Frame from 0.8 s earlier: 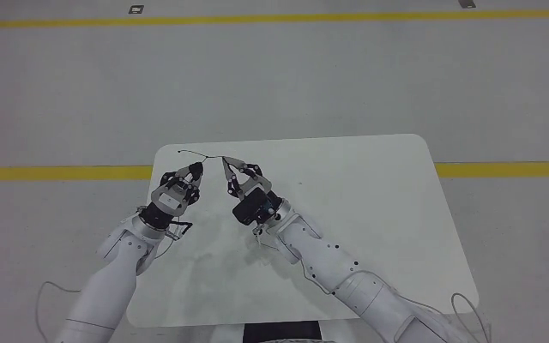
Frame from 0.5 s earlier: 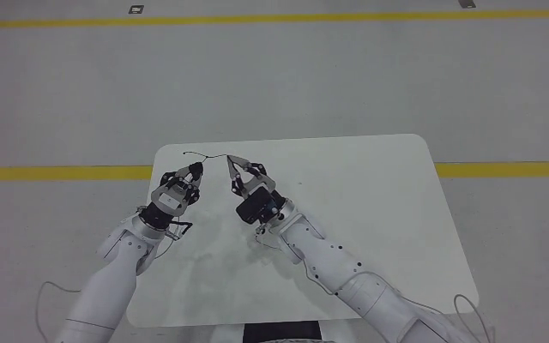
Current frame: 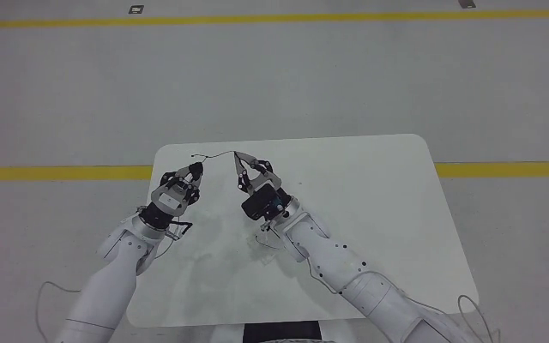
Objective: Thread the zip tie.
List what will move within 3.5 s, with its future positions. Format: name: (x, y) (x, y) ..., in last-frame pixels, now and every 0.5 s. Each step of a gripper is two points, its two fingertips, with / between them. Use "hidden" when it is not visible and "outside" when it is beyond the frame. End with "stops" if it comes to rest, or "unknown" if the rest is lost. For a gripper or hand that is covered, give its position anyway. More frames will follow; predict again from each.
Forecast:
black zip tie: (214, 155) (220, 154) (225, 155) (223, 166) (214, 177) (215, 180) (225, 191) (234, 201)
black zip tie: (200, 165) (200, 165) (201, 165) (200, 165) (200, 165) (202, 167) (213, 176) (223, 186)
robot's left gripper: (202, 163)/(202, 163) (202, 163)/(202, 163) (202, 163)/(202, 163) (202, 163)/(202, 163) (202, 163)/(202, 163) (203, 163)/(203, 162) (218, 176)/(218, 175) (227, 182)/(226, 181)
robot's right gripper: (234, 152)/(234, 151) (240, 150)/(240, 149) (245, 147)/(246, 147) (250, 146)/(250, 146) (244, 158)/(273, 138) (243, 170)/(293, 137) (278, 172)/(326, 140) (282, 173)/(330, 141)

